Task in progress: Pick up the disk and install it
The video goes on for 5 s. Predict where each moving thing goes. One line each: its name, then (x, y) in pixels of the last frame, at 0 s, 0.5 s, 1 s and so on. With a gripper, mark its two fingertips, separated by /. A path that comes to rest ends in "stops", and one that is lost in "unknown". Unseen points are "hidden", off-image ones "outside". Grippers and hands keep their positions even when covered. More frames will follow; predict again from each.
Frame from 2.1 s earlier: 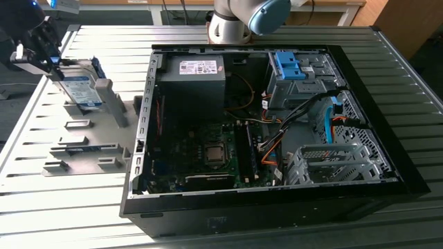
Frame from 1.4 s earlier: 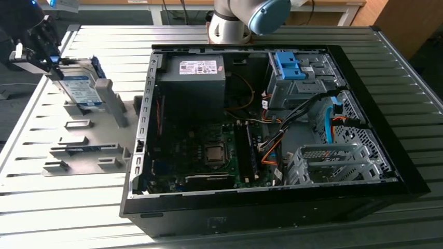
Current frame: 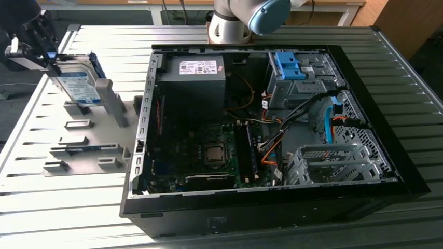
hard disk in blue caddy: (82, 80) (81, 79) (80, 77) (79, 75) (78, 74) (78, 73) (77, 72) (76, 71) stops
black robot gripper: (55, 75)/(58, 68) (54, 73)/(57, 67) (53, 71)/(56, 64) (52, 69)/(55, 63) (51, 68)/(54, 61) (51, 66)/(53, 60) (50, 65)/(52, 59) (49, 64)/(52, 58) (48, 63)/(51, 57) stops

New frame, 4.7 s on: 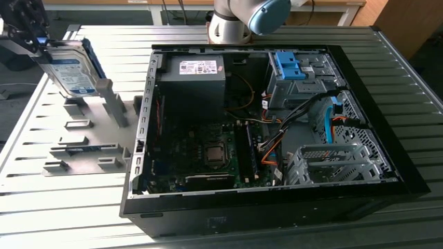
hard disk in blue caddy: (75, 68) (74, 67) (74, 66) (73, 65) (72, 64) (71, 62) (70, 61) (70, 59) (69, 58) stops
black robot gripper: (47, 62)/(50, 55) (46, 60)/(49, 54) (45, 59)/(48, 53) (45, 58)/(47, 52) (44, 57)/(47, 51) (43, 55)/(46, 49) (41, 53)/(44, 47) (40, 52)/(43, 46) (39, 50)/(42, 44) (38, 49)/(41, 43) (37, 47)/(40, 41)

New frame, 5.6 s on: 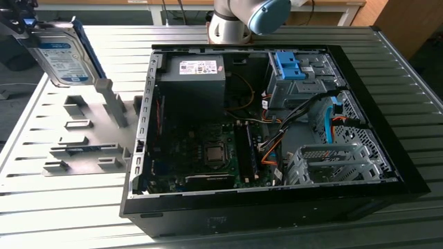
hard disk in blue caddy: (67, 54) (66, 52) (65, 51) (64, 48) (63, 46) (61, 44) (60, 42) (58, 39) (56, 36) (54, 33) (53, 29)
black robot gripper: (36, 46)/(39, 39) (34, 44)/(37, 38) (33, 42)/(36, 35) (31, 39)/(34, 33) (30, 37)/(32, 31) (28, 34)/(31, 28) (26, 31)/(29, 25) (24, 28)/(26, 21) (21, 25)/(24, 18) (18, 21)/(21, 14) (16, 17)/(18, 11)

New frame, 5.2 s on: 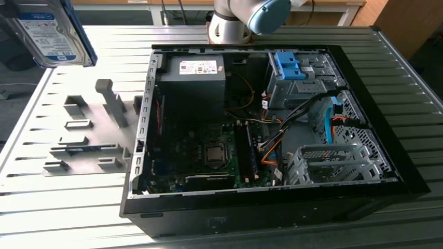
hard disk in blue caddy: (52, 28) (49, 23) (47, 19) (44, 14) (42, 10) (40, 5) (38, 3) (39, 3) (40, 3) (43, 3) (46, 3)
black robot gripper: (15, 15)/(17, 9) (11, 10)/(14, 4) (8, 5)/(10, 0) outside outside outside outside outside outside outside outside

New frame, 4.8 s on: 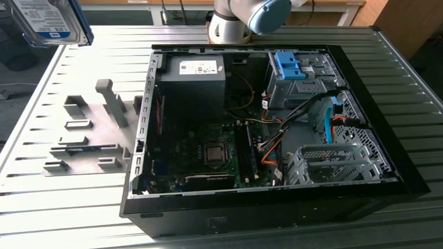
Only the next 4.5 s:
hard disk in blue caddy: (45, 3) (48, 3) (51, 3) (53, 3) (55, 3) (57, 3) (60, 3) stops

